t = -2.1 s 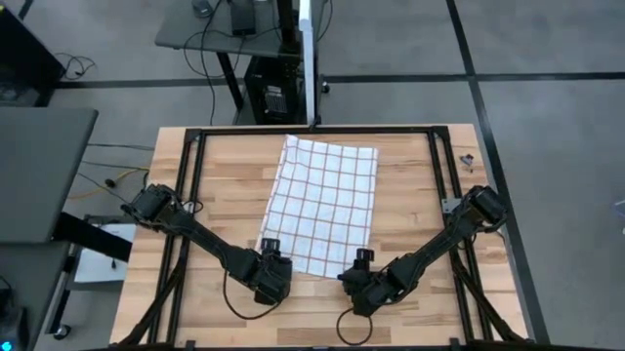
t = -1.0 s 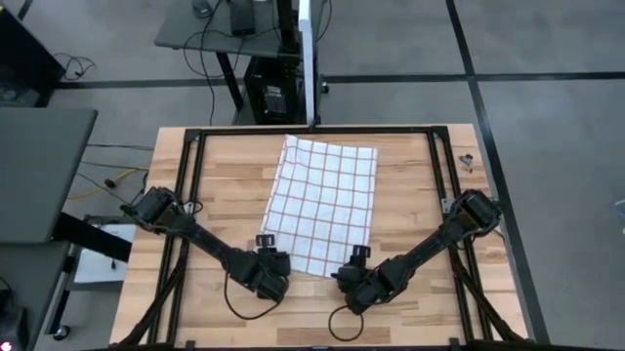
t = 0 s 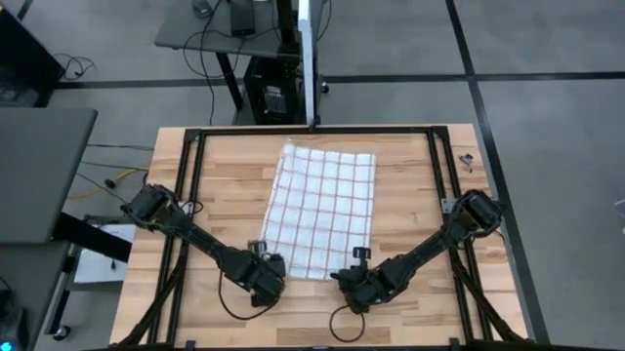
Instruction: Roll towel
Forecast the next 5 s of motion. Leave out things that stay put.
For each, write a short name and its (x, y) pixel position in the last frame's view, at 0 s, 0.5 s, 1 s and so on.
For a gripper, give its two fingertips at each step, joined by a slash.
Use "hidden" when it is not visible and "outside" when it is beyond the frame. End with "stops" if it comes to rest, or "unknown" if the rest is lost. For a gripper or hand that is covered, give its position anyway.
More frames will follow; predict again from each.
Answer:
white checkered towel: (318, 212) (318, 228) (317, 237) (318, 235) (318, 233) stops
robot's left gripper: (267, 276)/(267, 276) (268, 301)/(268, 301) (270, 284)/(270, 284) (274, 279)/(274, 279) (274, 274)/(274, 274) (275, 263)/(275, 263) (271, 257)/(272, 263) (279, 254)/(280, 260) (289, 258)/(290, 264) (284, 256)/(281, 271) (280, 276)/(280, 291)
robot's right gripper: (352, 282)/(352, 282) (363, 307)/(363, 307) (361, 298)/(361, 298) (363, 282)/(363, 282) (362, 275)/(362, 275) (361, 267)/(361, 267) (366, 265)/(368, 257) (361, 259)/(363, 250) (359, 278)/(360, 266) (359, 289)/(356, 269) (364, 300)/(362, 281)

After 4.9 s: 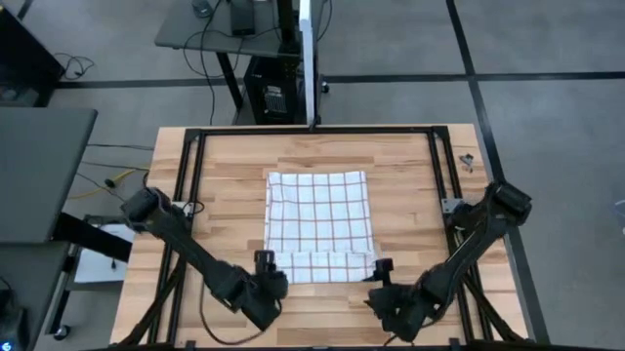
white checkered towel: (318, 229) (318, 229) (318, 229) (318, 228) (318, 226) (317, 235) (315, 247) stops
robot's left gripper: (280, 275)/(279, 289) (284, 279)/(284, 292) (281, 271)/(282, 284) (281, 265)/(283, 277) (282, 263)/(284, 273) (277, 291)/(277, 291) (274, 312)/(274, 312) (275, 291)/(275, 291) (276, 283)/(276, 283) (276, 274)/(276, 279) (273, 260)/(274, 269)
robot's right gripper: (364, 300)/(362, 281) (360, 295)/(360, 277) (359, 286)/(358, 268) (355, 277)/(355, 261) (356, 272)/(356, 263) (362, 282)/(362, 282) (369, 306)/(369, 306) (365, 283)/(365, 283) (361, 275)/(361, 275) (361, 271)/(362, 266) (357, 256)/(358, 245)

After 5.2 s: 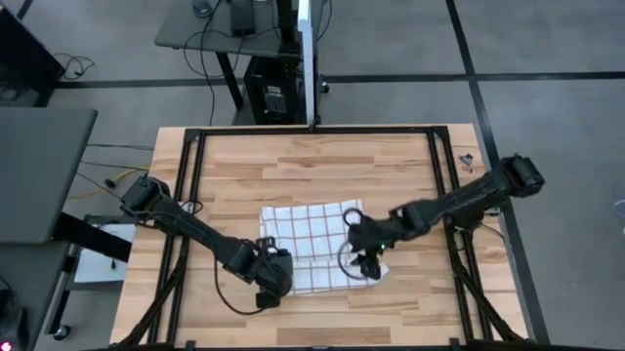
robot's left gripper: (279, 269)/(280, 279) (279, 271)/(280, 279) (273, 268)/(274, 276) (275, 257)/(276, 265) (278, 258)/(279, 266) (272, 277)/(272, 285) (259, 272)/(260, 280) (275, 267)/(275, 276) (284, 254)/(285, 264) (286, 266)/(286, 277) (277, 291)/(274, 302)
robot's right gripper: (351, 264)/(352, 254) (348, 271)/(349, 263) (353, 279)/(353, 271) (362, 272)/(362, 264) (363, 280)/(363, 272) (363, 295)/(362, 287) (363, 296)/(363, 288) (360, 279)/(359, 272) (362, 266)/(365, 254) (362, 290)/(361, 274) (373, 305)/(370, 286)

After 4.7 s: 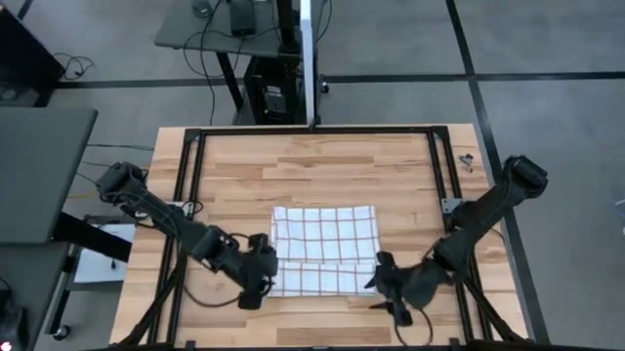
white checkered towel: (325, 253) (325, 253) (325, 253) (325, 253) (330, 246) (333, 244) (332, 256) (331, 285) (339, 278) (342, 274) (340, 271)
robot's left gripper: (277, 271)/(275, 283) (282, 298)/(280, 310) (284, 294)/(283, 308) (290, 283)/(290, 296) (290, 268)/(292, 279) (289, 260)/(291, 271) (284, 288)/(284, 288) (275, 327)/(275, 327) (287, 299)/(287, 299) (294, 275)/(294, 275) (290, 280)/(290, 280)
robot's right gripper: (369, 307)/(365, 288) (372, 306)/(370, 289) (369, 302)/(368, 287) (365, 296)/(364, 281) (364, 291)/(363, 276) (364, 285)/(364, 275) (366, 296)/(366, 296) (373, 340)/(373, 340) (382, 317)/(382, 317) (381, 291)/(381, 291) (378, 288)/(378, 288)

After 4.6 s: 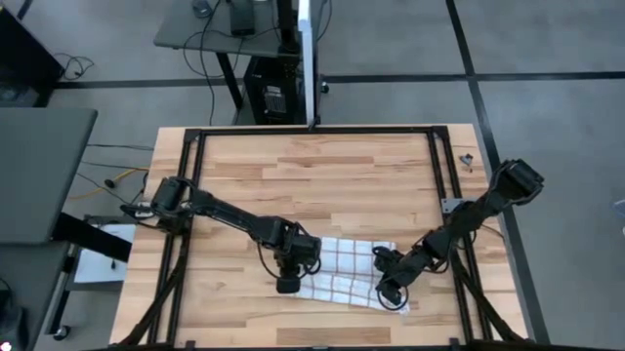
white checkered towel: (343, 273) (340, 271) (337, 268) (334, 267) (332, 267) (331, 267) (330, 266) (329, 265) (323, 268) stops
robot's left gripper: (293, 276)/(293, 276) (290, 280)/(290, 280) (290, 280)/(290, 280) (287, 273)/(287, 275) (283, 280)/(284, 285) (280, 261)/(281, 267) (299, 270)/(300, 276) (297, 277)/(298, 283) (283, 286)/(285, 291) (286, 291)/(287, 297) (299, 270)/(300, 276)
robot's right gripper: (380, 290)/(380, 290) (377, 287)/(377, 287) (375, 276)/(376, 276) (367, 263)/(370, 256) (367, 259)/(369, 251) (367, 258)/(368, 250) (356, 268)/(355, 258) (354, 277)/(354, 269) (350, 278)/(350, 270) (346, 277)/(345, 268) (347, 240)/(345, 234)

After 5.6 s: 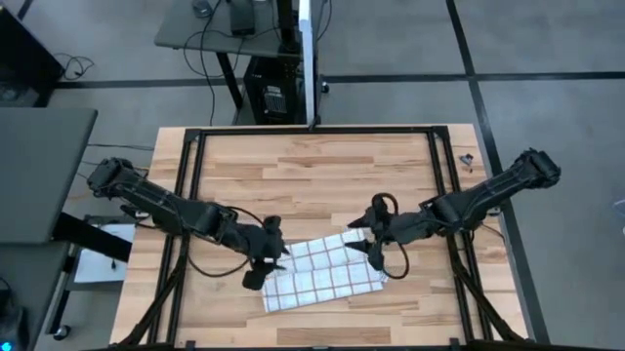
white checkered towel: (320, 270) (320, 270) (320, 270) (320, 270) (320, 269) (319, 266) (320, 269) (326, 293) (326, 294) (324, 284) (323, 288)
robot's left gripper: (290, 255)/(287, 268) (298, 266)/(294, 279) (298, 302)/(297, 314) (291, 307)/(291, 319) (292, 296)/(292, 308) (291, 284)/(293, 294) (292, 294)/(292, 295) (291, 331)/(291, 331) (288, 316)/(288, 316) (285, 308)/(285, 308) (278, 304)/(278, 304)
robot's right gripper: (346, 245)/(348, 228) (372, 286)/(369, 266) (375, 305)/(372, 287) (364, 297)/(362, 281) (360, 292)/(358, 277) (360, 280)/(358, 266) (361, 280)/(361, 278) (373, 312)/(373, 312) (373, 314)/(373, 314) (366, 302)/(366, 302) (361, 308)/(361, 308)

